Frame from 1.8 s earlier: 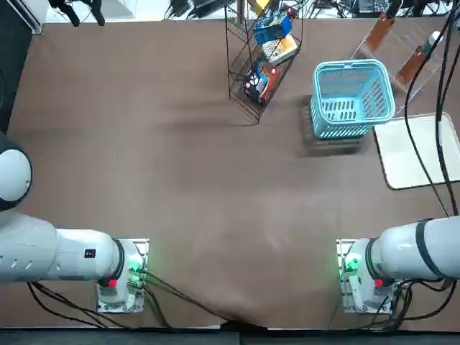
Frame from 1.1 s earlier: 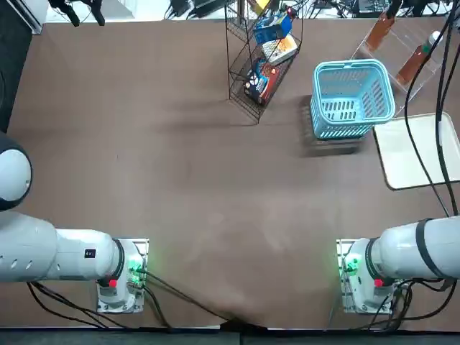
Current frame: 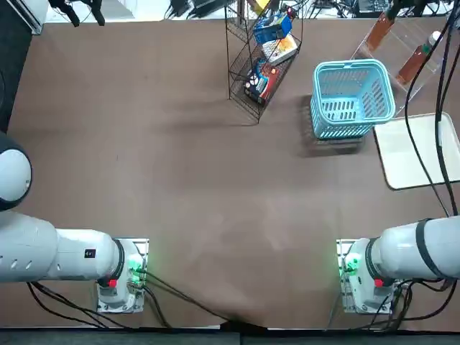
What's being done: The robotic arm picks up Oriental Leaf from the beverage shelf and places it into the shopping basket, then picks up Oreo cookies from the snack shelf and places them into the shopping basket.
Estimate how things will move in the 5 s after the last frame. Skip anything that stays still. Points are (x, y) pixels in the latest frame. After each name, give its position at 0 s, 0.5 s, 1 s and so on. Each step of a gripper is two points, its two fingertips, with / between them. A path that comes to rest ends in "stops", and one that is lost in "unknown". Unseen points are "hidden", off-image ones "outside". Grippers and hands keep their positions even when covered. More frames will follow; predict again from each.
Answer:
right gripper: (390, 18)/(416, 17) (405, 24)/(428, 16) (420, 26)/(436, 17) (435, 28)/(444, 18) (440, 31)/(445, 20) (434, 35)/(440, 24) (429, 41)/(436, 29) (422, 50)/(430, 37) (419, 57)/(426, 43) (418, 58)/(424, 46) (418, 57)/(423, 47)

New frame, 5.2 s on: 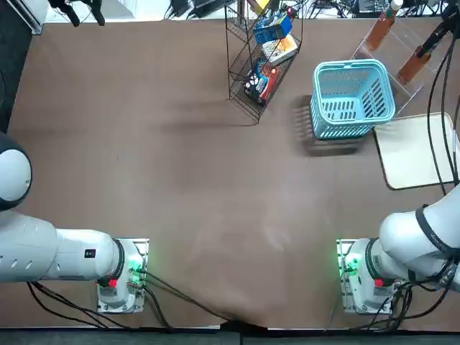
amber tea bottle with white cap: (418, 60) (418, 60) (423, 54) (415, 51) (408, 49) (397, 51) (381, 67) (367, 88) (357, 101) stops
right gripper: (418, 57)/(423, 47) (419, 56)/(424, 47) (425, 49)/(431, 40) (418, 43)/(425, 35) (411, 37)/(419, 30) (399, 38)/(409, 33) (380, 55)/(391, 52) (366, 77)/(377, 75) (356, 93)/(368, 91) (356, 89)/(371, 88) (361, 74)/(381, 73)

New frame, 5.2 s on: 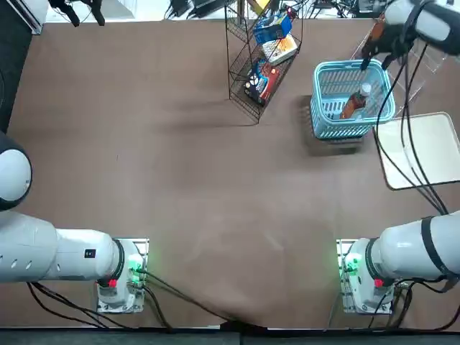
right gripper: (363, 69)/(385, 68) (379, 42)/(403, 40) (374, 37)/(399, 34) (360, 34)/(378, 29) (348, 34)/(362, 27) (336, 34)/(346, 24) (321, 38)/(329, 23) (307, 42)/(316, 25) (296, 43)/(305, 26) (290, 39)/(299, 22) (285, 35)/(295, 19)

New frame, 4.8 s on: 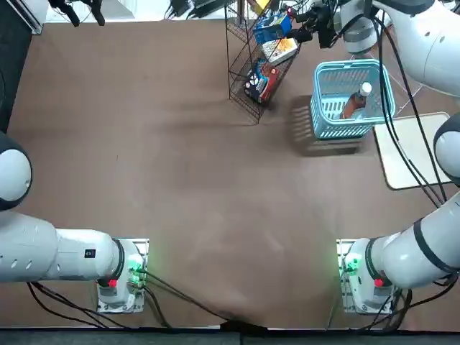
right gripper: (286, 35)/(295, 19) (284, 35)/(293, 19) (281, 36)/(291, 19) (280, 36)/(289, 19) (278, 34)/(288, 18) (277, 33)/(287, 16) (276, 35)/(286, 17) (274, 35)/(285, 17) (274, 34)/(282, 18) (273, 33)/(279, 19) (273, 30)/(278, 18)

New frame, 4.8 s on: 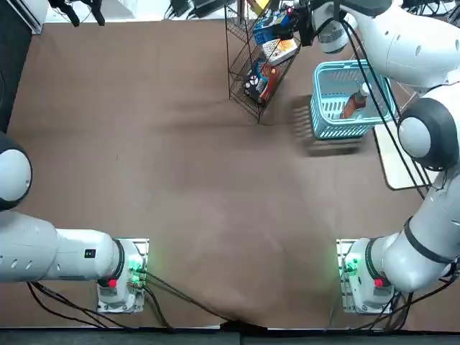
blue Oreo cookie box: (272, 28) (272, 24) (275, 15) (283, 14) (292, 12) (302, 11) (314, 15) (327, 19) (350, 35) (361, 54) (355, 67)
right gripper: (273, 32)/(278, 20) (274, 26)/(278, 15) (277, 17)/(281, 6) (287, 14)/(290, 5) (296, 12)/(299, 3) (306, 11)/(309, 2) (319, 13)/(323, 5) (333, 15)/(338, 8) (353, 23)/(363, 19) (361, 38)/(375, 36) (351, 50)/(368, 49)

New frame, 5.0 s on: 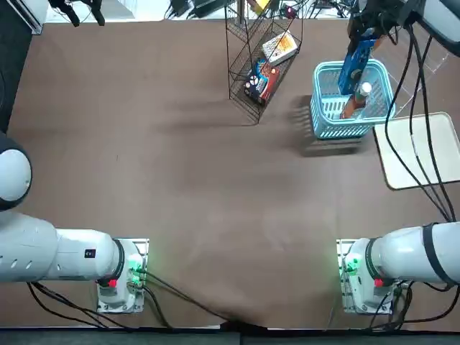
blue Oreo cookie box: (355, 67) (347, 73) (339, 86) (335, 97) (335, 102) (336, 106) (338, 113) stops
right gripper: (351, 50)/(368, 49) (343, 58)/(360, 57) (334, 75)/(351, 74) (329, 88)/(346, 88) (327, 93)/(348, 93) (326, 95)/(349, 94) (328, 82)/(350, 81) (337, 59)/(359, 57) (350, 40)/(374, 39) (368, 30)/(393, 29) (379, 23)/(405, 22)

